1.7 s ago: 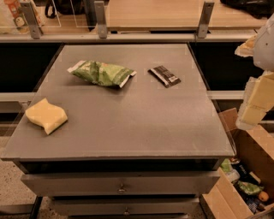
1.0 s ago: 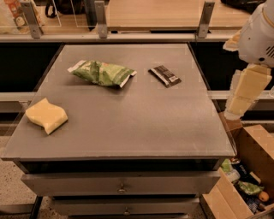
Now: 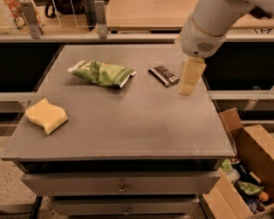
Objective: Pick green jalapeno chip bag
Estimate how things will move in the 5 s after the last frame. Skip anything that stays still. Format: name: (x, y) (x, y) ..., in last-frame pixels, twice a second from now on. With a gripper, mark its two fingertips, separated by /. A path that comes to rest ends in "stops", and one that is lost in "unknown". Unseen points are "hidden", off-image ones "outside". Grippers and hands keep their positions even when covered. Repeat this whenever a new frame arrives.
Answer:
green jalapeno chip bag: (102, 74) (102, 74) (102, 74) (102, 74) (102, 74) (102, 74) (102, 74) (102, 74) (102, 74) (99, 73) (92, 69)
robot gripper with yellow fingers: (183, 98)/(176, 41) (171, 94)/(165, 39) (161, 91)/(155, 38) (153, 89)/(144, 39) (146, 86)/(133, 39) (142, 85)/(130, 40) (138, 84)/(128, 41) (136, 83)/(127, 42) (133, 83)/(124, 45) (128, 81)/(121, 52) (121, 77)/(118, 65)

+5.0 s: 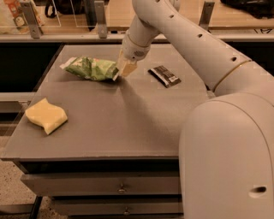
robot gripper with yellow fingers: (121, 77)/(118, 65) (121, 76)/(119, 65) (122, 75)/(120, 65) (121, 71)/(119, 64) (120, 67)/(119, 63) (121, 71)/(118, 59) (124, 83)/(116, 48) (124, 85)/(115, 44) (119, 80)/(113, 53) (114, 77)/(111, 58) (113, 79)/(110, 58)

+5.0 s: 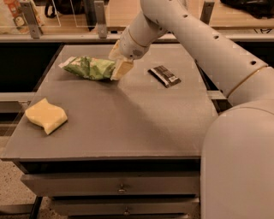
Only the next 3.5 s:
green jalapeno chip bag: (91, 68) (90, 67) (89, 66) (89, 66) (92, 64) (97, 59) (110, 51) (123, 45)
robot gripper with yellow fingers: (113, 79)/(110, 58) (111, 77)/(108, 61) (109, 75)/(107, 64) (108, 73)/(106, 67) (110, 69)/(109, 65) (114, 61)/(113, 57) (124, 42)/(122, 38) (133, 22)/(131, 18)

